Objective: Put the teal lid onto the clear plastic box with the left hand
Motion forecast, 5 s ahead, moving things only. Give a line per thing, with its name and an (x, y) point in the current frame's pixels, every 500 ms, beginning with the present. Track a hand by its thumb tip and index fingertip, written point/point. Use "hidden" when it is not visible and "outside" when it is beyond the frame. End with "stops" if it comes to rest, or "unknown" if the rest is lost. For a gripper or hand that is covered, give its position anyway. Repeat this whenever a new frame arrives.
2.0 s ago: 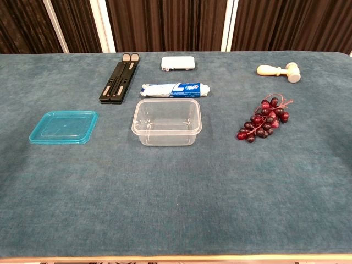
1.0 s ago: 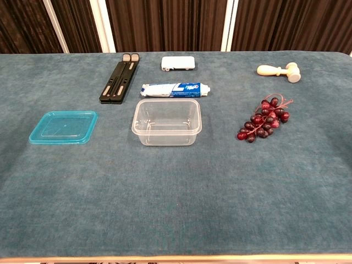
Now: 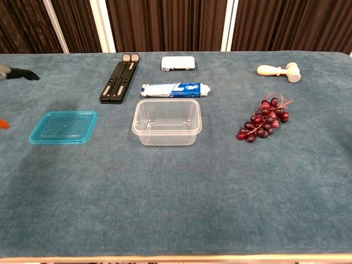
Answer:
teal lid: (64, 127) (64, 127) (64, 127) (64, 127) (64, 127) (64, 127) (64, 127) (65, 122) (70, 107) (92, 84) (138, 81)
left robot hand: (8, 127)/(39, 79) (31, 136)/(58, 90) (46, 141)/(73, 96) (50, 145)/(77, 100) (52, 148)/(81, 103) (53, 149)/(83, 104) (54, 148)/(84, 104) (56, 142)/(83, 98) (61, 128)/(86, 82) (81, 107)/(107, 59) (130, 104)/(157, 56)

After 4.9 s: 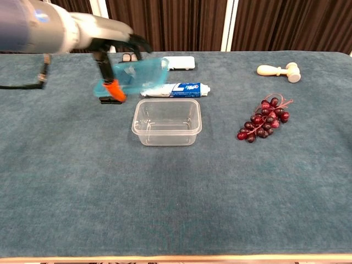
teal lid: (132, 76) (164, 97) (159, 101) (164, 109) (164, 111) (164, 112) (166, 113) stops
left robot hand: (123, 100)/(151, 52) (157, 120)/(181, 73) (153, 124)/(174, 76) (159, 131)/(177, 85) (159, 134)/(178, 87) (159, 135)/(177, 89) (161, 137)/(179, 90) stops

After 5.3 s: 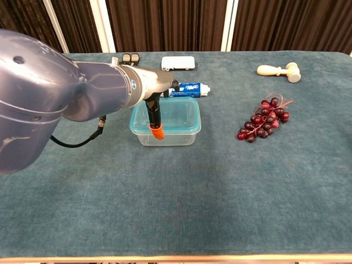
left robot hand: (161, 139)/(178, 90) (161, 140)/(178, 92) (161, 139)/(181, 90) (164, 133)/(188, 84) (165, 108)/(181, 82) (150, 99)/(155, 94) (137, 106)/(138, 104) (144, 111)/(145, 110) (151, 120)/(151, 119) (153, 124)/(153, 123) (154, 117)/(154, 116)

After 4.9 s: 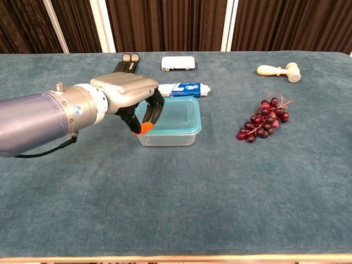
left robot hand: (152, 125)/(152, 124) (159, 85)/(159, 84) (179, 90)/(179, 88) (193, 97)/(193, 96) (194, 97)/(194, 95) (192, 97)/(193, 96) (193, 100)/(194, 99) (193, 102)/(194, 101) (194, 105)/(194, 104) (195, 103)/(196, 102) (193, 100)/(194, 99)

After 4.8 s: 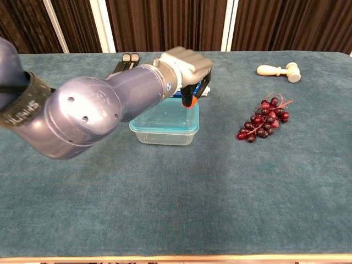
teal lid: (164, 115) (164, 115) (164, 115) (165, 115) (167, 116) (166, 119) (167, 121) (167, 122) (167, 122) (166, 122) (164, 117)
left robot hand: (196, 98)/(197, 97) (188, 102)/(189, 101) (182, 113)/(184, 111) (183, 121)/(185, 120) (185, 125)/(186, 124) (185, 128)/(186, 127) (186, 130)/(187, 129) (186, 131)/(187, 129) (184, 130)/(185, 129) (181, 129)/(183, 128) (178, 112)/(179, 110)

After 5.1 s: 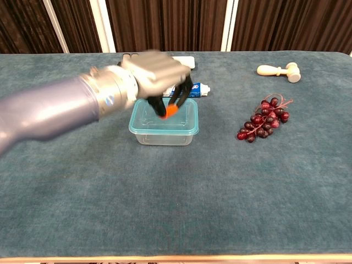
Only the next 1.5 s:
left robot hand: (177, 107)/(179, 106) (137, 57)/(155, 23) outside outside

